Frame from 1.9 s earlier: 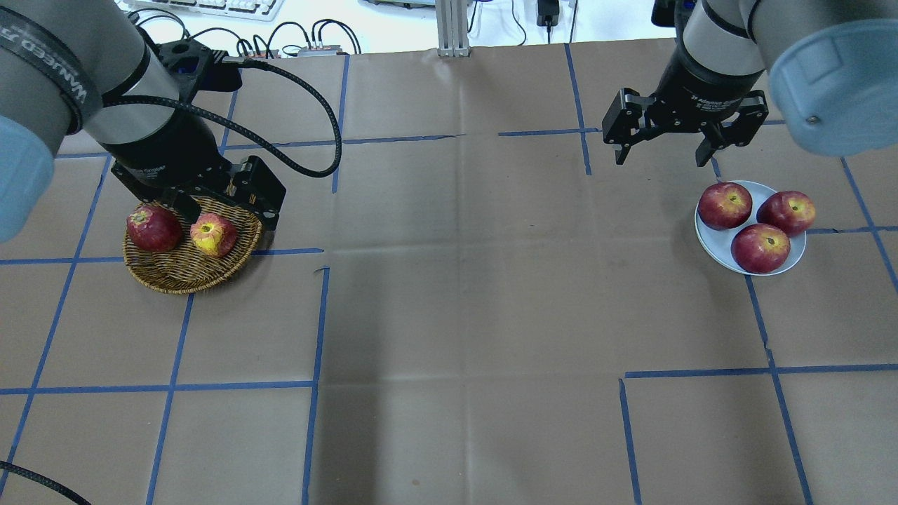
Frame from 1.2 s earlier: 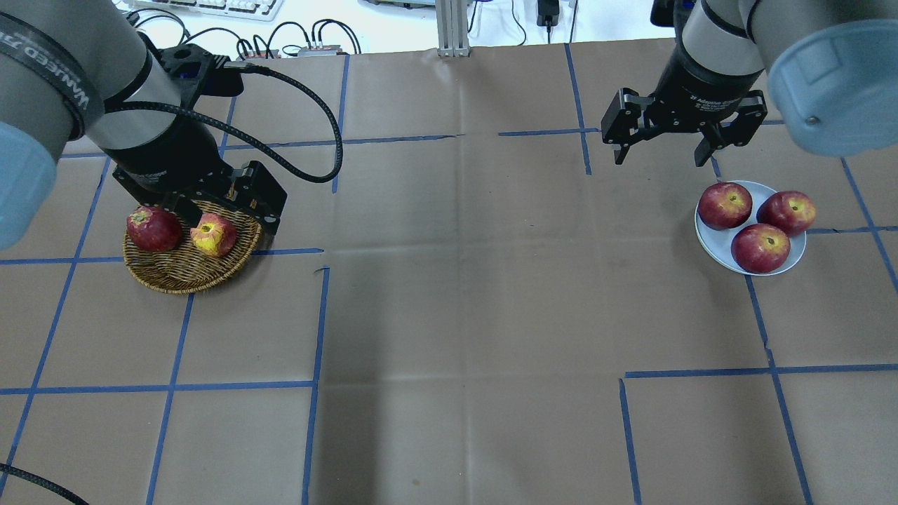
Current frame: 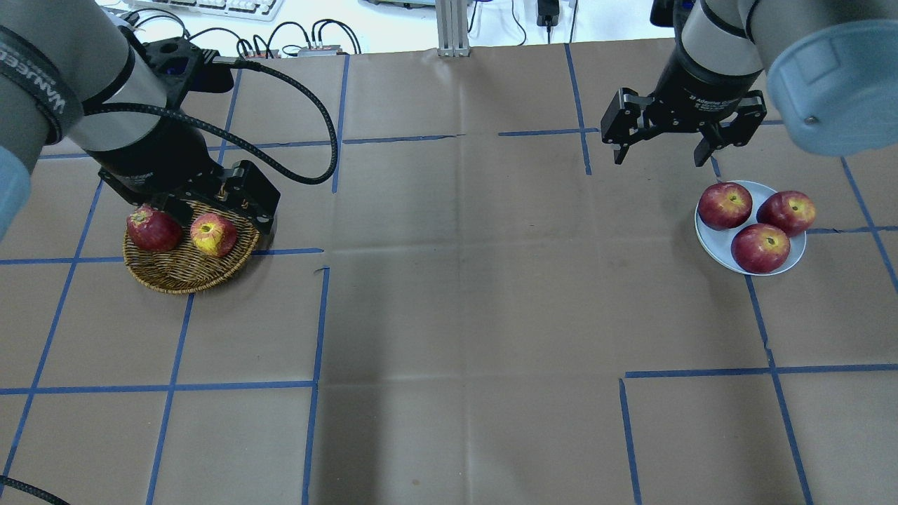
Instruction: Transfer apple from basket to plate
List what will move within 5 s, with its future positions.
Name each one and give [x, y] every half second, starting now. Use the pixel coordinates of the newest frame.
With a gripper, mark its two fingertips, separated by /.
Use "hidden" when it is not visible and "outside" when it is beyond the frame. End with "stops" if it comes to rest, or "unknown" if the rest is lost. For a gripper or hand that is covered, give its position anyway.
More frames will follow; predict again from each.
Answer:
red-yellow apple: [213, 234] [213, 234] [213, 234] [213, 234] [213, 234] [213, 234] [213, 232] [234, 207] [332, 201] [432, 215] [461, 218]
robot's left gripper: [195, 221]/[268, 228] [203, 206]/[268, 214] [181, 195]/[232, 207] [187, 207]/[232, 217] [186, 217]/[230, 225] [195, 231]/[236, 238] [204, 232]/[228, 236] [216, 208]/[242, 211] [321, 201]/[349, 202] [419, 217]/[446, 218] [449, 218]/[476, 219]

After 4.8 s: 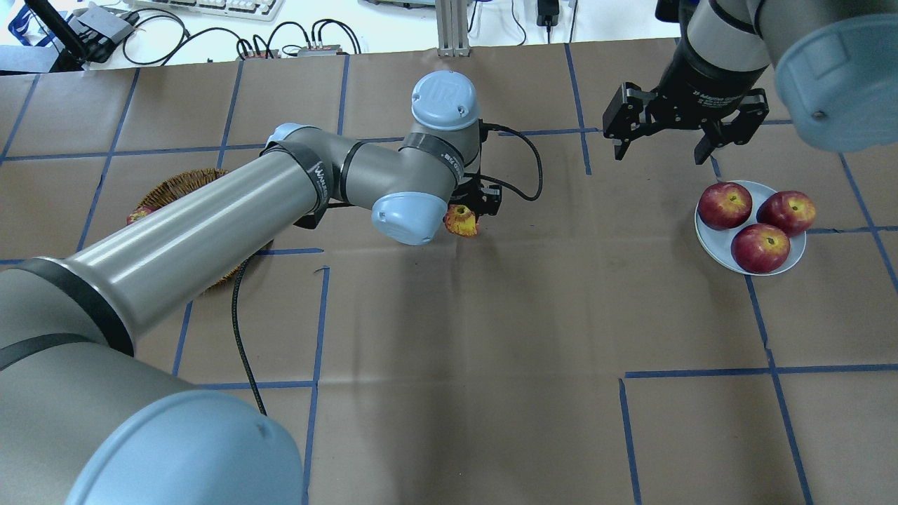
robot's left gripper: [446, 216]/[473, 217] [445, 222]/[471, 224] [443, 226]/[470, 228] [438, 228]/[474, 231] [403, 199]/[458, 203] [289, 175]/[358, 183] [178, 184]/[255, 188] [167, 195]/[243, 197] [170, 200]/[246, 202] [176, 198]/[251, 201] [183, 200]/[260, 206]
robot's right gripper: [621, 153]/[694, 158] [621, 153]/[694, 157] [621, 153]/[694, 157] [621, 153]/[694, 157] [622, 153]/[695, 157] [622, 151]/[695, 155] [623, 145]/[697, 148] [556, 121]/[626, 121] [460, 144]/[522, 145] [427, 173]/[482, 173] [432, 192]/[483, 191]

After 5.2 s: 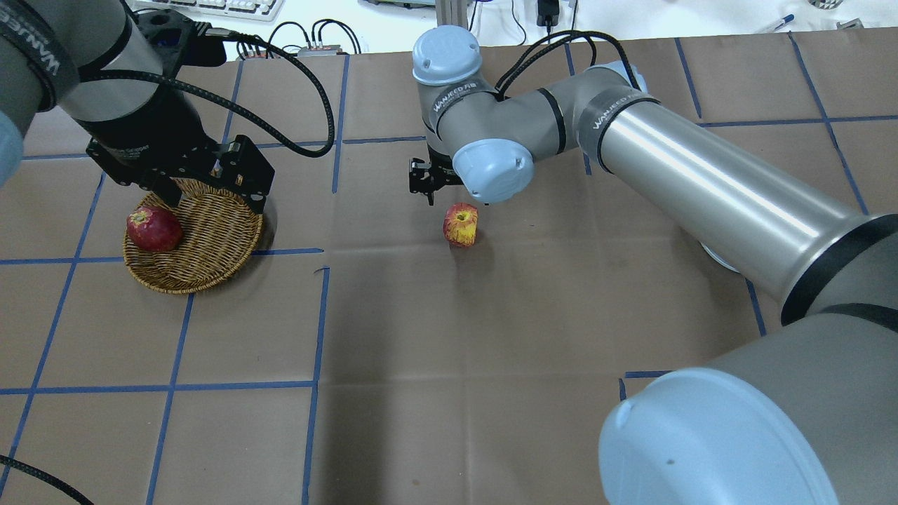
red-yellow apple: [460, 224] [460, 224] [461, 224] [464, 219] [498, 177] [619, 142] [748, 146] [783, 169] [782, 194] [779, 201] [777, 204]
robot's right gripper: [437, 199]/[487, 199] [441, 215]/[490, 216] [444, 224]/[481, 225] [451, 221]/[477, 222] [477, 178]/[505, 180] [612, 131]/[645, 132] [751, 137]/[783, 134] [760, 175]/[789, 171] [759, 198]/[787, 194] [758, 204]/[787, 200] [761, 189]/[813, 181]

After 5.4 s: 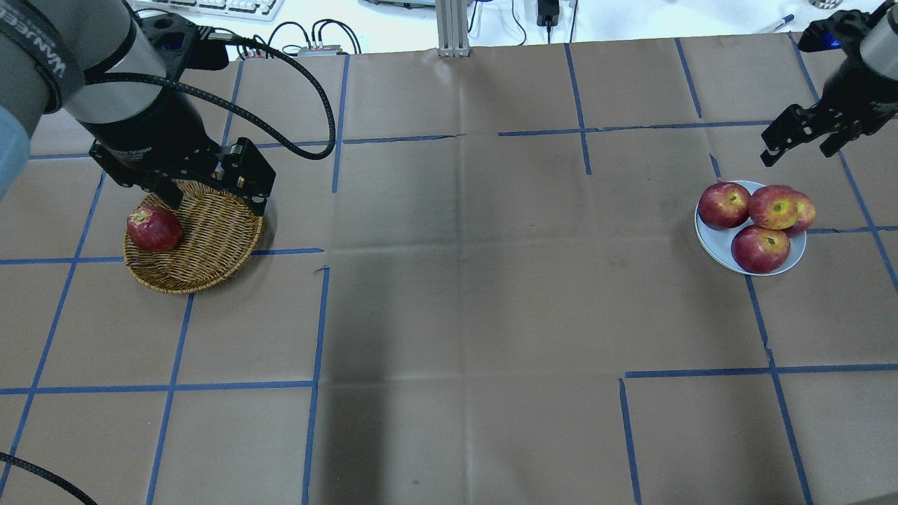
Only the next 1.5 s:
robot's right gripper: [768, 160]/[824, 152] [696, 151]/[760, 143] [628, 163]/[698, 156] [623, 163]/[693, 157]

